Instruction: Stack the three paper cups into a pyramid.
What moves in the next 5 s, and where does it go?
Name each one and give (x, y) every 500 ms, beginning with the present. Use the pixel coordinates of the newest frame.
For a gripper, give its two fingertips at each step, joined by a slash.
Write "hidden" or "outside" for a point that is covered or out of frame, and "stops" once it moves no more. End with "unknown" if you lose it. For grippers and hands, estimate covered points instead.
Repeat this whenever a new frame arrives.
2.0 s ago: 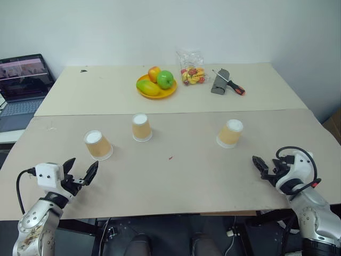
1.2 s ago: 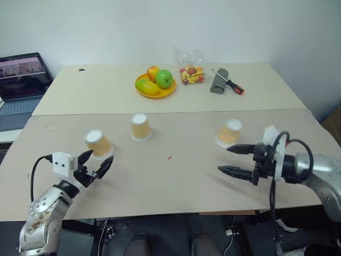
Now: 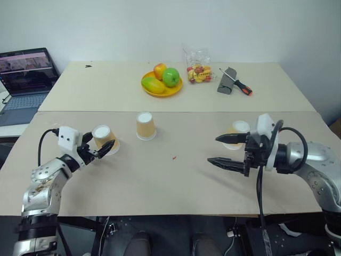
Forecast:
tan paper cup: (106, 140) (107, 141) (111, 142) (159, 137) (187, 148) (191, 155) stops
tan paper cup: (145, 126) (145, 126) (145, 126) (145, 126) (149, 122) (151, 121) (154, 121) stops
left gripper: (95, 132)/(115, 140) (98, 129)/(117, 135) (103, 127)/(121, 133) (156, 118)/(170, 132) (191, 131)/(200, 148) (192, 113)/(203, 132) (180, 68)/(198, 89) (147, 109)/(168, 117) (139, 122)/(162, 128) (143, 119)/(164, 124) (148, 115)/(166, 119)
right gripper: (207, 159)/(215, 139) (209, 161)/(217, 141) (209, 159)/(219, 140) (212, 154)/(224, 136) (219, 152)/(233, 134) (218, 151)/(233, 133) (213, 151)/(226, 134) (211, 153)/(223, 136) (210, 154)/(223, 138) (212, 155)/(224, 139) (212, 156)/(225, 140)

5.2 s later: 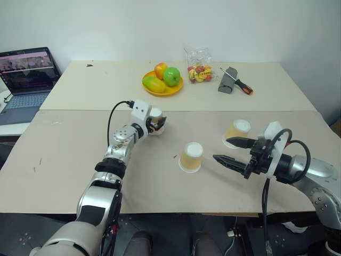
tan paper cup: (155, 121) (148, 141) (150, 156) (163, 156) (166, 157) (166, 158) (164, 158) (163, 157) stops
tan paper cup: (237, 134) (234, 134) (234, 134) (236, 134) (235, 134) (234, 134) (234, 133) (233, 132) (232, 131) stops
left gripper: (150, 113)/(166, 117) (146, 128)/(158, 140) (150, 141)/(161, 158) (164, 143)/(174, 159) (168, 143)/(177, 161) (168, 142)/(176, 164) (163, 137)/(169, 161) (159, 133)/(162, 158) (157, 130)/(158, 156) stops
right gripper: (213, 156)/(226, 140) (213, 156)/(226, 140) (214, 155)/(227, 140) (215, 155)/(229, 140) (215, 155)/(229, 140) (217, 155)/(231, 141) (224, 153)/(239, 141) (231, 151)/(247, 141) (232, 142)/(249, 135) (225, 128)/(243, 123) (224, 121)/(240, 118)

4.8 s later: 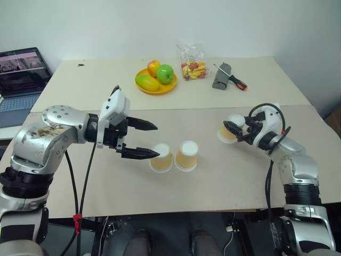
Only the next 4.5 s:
tan paper cup: (231, 129) (233, 129) (231, 117) (203, 125) (178, 135) (173, 138) (174, 138) stops
left gripper: (158, 129)/(160, 155) (157, 128)/(160, 154) (143, 128)/(147, 153) (140, 128)/(143, 154) (143, 129)/(146, 154) (145, 129)/(148, 155) (145, 129)/(148, 155) (145, 128)/(148, 154) (134, 121)/(144, 142) (79, 128)/(103, 132)
right gripper: (223, 122)/(241, 117) (225, 121)/(240, 118) (221, 111)/(239, 102) (194, 128)/(208, 104) (168, 140)/(178, 113) (163, 142)/(172, 118) (165, 141)/(172, 118) (166, 141)/(168, 117) (210, 92)/(220, 81) (237, 113)/(255, 107)

